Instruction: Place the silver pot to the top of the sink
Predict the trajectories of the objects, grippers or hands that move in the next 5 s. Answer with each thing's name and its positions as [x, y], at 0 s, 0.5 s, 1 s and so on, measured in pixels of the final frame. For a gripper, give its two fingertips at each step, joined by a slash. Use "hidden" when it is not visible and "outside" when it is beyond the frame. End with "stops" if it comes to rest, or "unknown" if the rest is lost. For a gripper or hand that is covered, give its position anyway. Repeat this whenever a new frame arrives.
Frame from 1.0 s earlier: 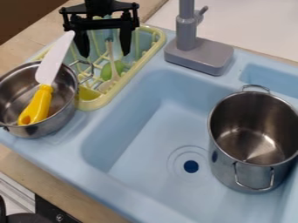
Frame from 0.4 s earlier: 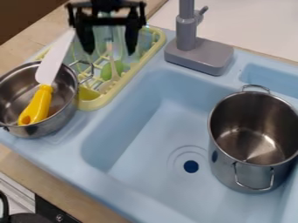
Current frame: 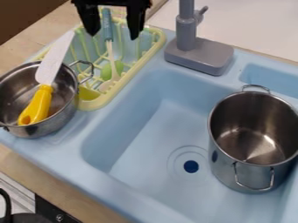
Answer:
silver pot: [255, 141] [255, 141] [255, 141] [255, 141] [253, 141] [249, 142] [240, 141] [244, 102] [248, 63] [262, 47] [278, 50]
black robot gripper: [93, 36]/[134, 40] [128, 53]/[175, 59] [160, 93]/[219, 100] [167, 125]/[226, 131] [181, 145]/[228, 151] [192, 153]/[217, 152] [189, 149]/[203, 148] [197, 117]/[208, 115] [205, 85]/[214, 81] [222, 69]/[230, 65] [240, 69]/[248, 65]

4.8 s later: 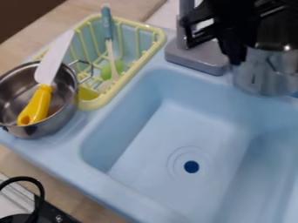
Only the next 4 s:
silver pot: [276, 46] [281, 54] [277, 53] [274, 52] stops
black robot gripper: [236, 65]/[244, 61] [243, 72]/[252, 68] [238, 71]/[248, 65] [232, 70]/[245, 61] [219, 59]/[250, 45] [206, 48]/[256, 29] [192, 46]/[249, 20] [151, 59]/[209, 33] [123, 88]/[177, 70]

